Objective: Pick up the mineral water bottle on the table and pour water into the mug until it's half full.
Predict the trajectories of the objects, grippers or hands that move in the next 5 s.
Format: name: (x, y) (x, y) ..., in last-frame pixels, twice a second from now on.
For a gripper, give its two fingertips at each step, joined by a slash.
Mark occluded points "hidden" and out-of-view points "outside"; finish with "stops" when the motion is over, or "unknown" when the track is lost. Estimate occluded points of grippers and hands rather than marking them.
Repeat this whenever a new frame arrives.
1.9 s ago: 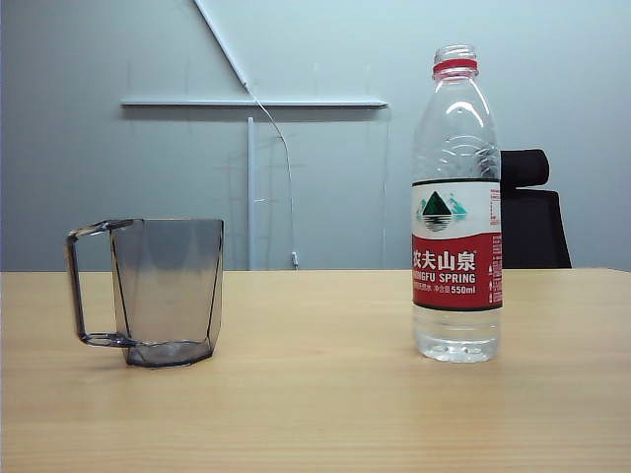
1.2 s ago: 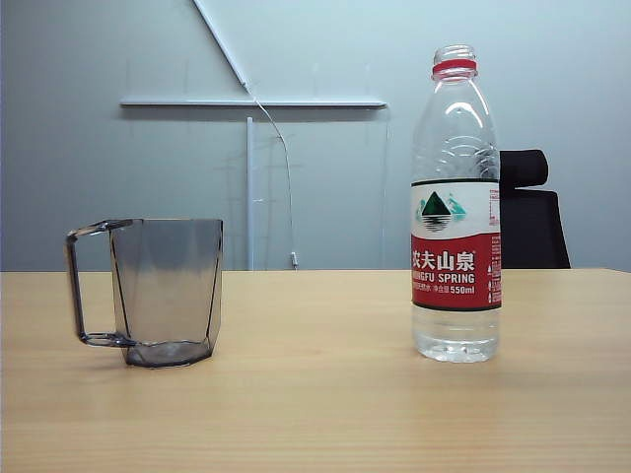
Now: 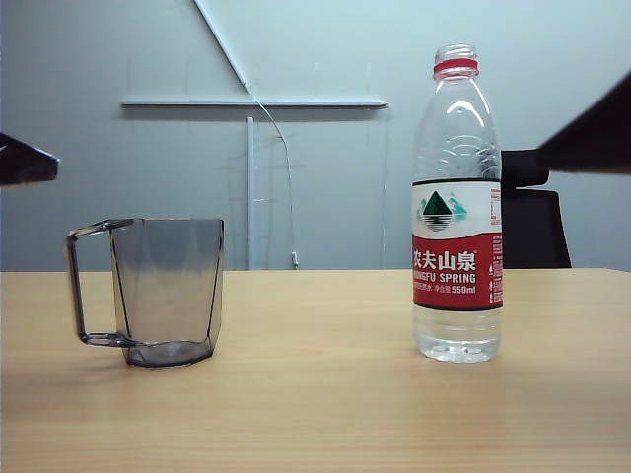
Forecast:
clear water bottle with red label: (456, 208) (456, 208) (456, 208) (449, 209) (449, 209) (445, 191) (378, 164) (313, 163) (307, 179) (315, 185) (319, 184)
robot's left gripper: (62, 172)/(62, 172) (75, 164)/(75, 164) (75, 164)/(75, 164) (75, 164)/(75, 164) (75, 164)/(75, 164) (75, 165)/(75, 165) (50, 178)/(50, 178) (33, 182)/(33, 182) (17, 186)/(17, 186) stops
robot's right gripper: (553, 148)/outside (506, 217)/(600, 230) (409, 256)/(491, 262) (389, 260)/(469, 264) (402, 256)/(456, 260) (415, 257)/(459, 260) (350, 217)/(389, 203) (315, 200)/(341, 180) (320, 237)/(334, 207) (344, 234)/(349, 199) (351, 223)/(348, 187)

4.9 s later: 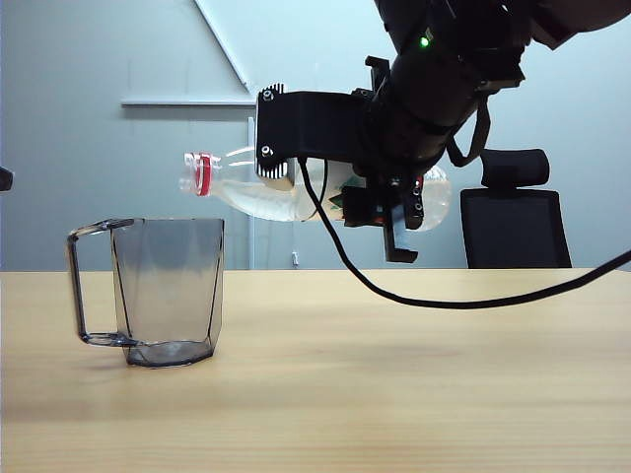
clear water bottle with red label: (317, 185) (325, 179) (329, 175) (332, 174) (333, 174) (333, 177) (336, 158) (383, 156) (454, 184) (485, 206) (505, 207)
robot's left gripper: (17, 186)/(17, 186) (17, 186)/(17, 186) (17, 186)/(17, 186) (17, 186)/(17, 186) (17, 186)/(17, 186) (17, 185)/(17, 185) (17, 186)/(17, 186) (17, 186)/(17, 186) (8, 187)/(8, 187) outside outside
robot's right gripper: (349, 226)/(347, 190) (353, 209)/(349, 173) (360, 206)/(355, 170) (363, 205)/(357, 169) (364, 204)/(358, 168) (363, 217)/(363, 181) (328, 216)/(353, 192) (360, 210)/(398, 201) (453, 226)/(495, 229) (433, 253)/(489, 260) (455, 248)/(548, 264)

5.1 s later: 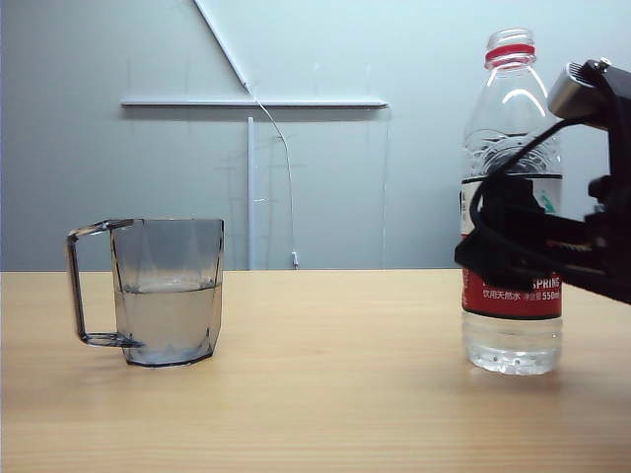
robot's right gripper: (458, 258)/(551, 274) (458, 232)/(558, 248) (459, 158)/(559, 180) (491, 102)/(610, 125) outside outside outside outside outside outside outside

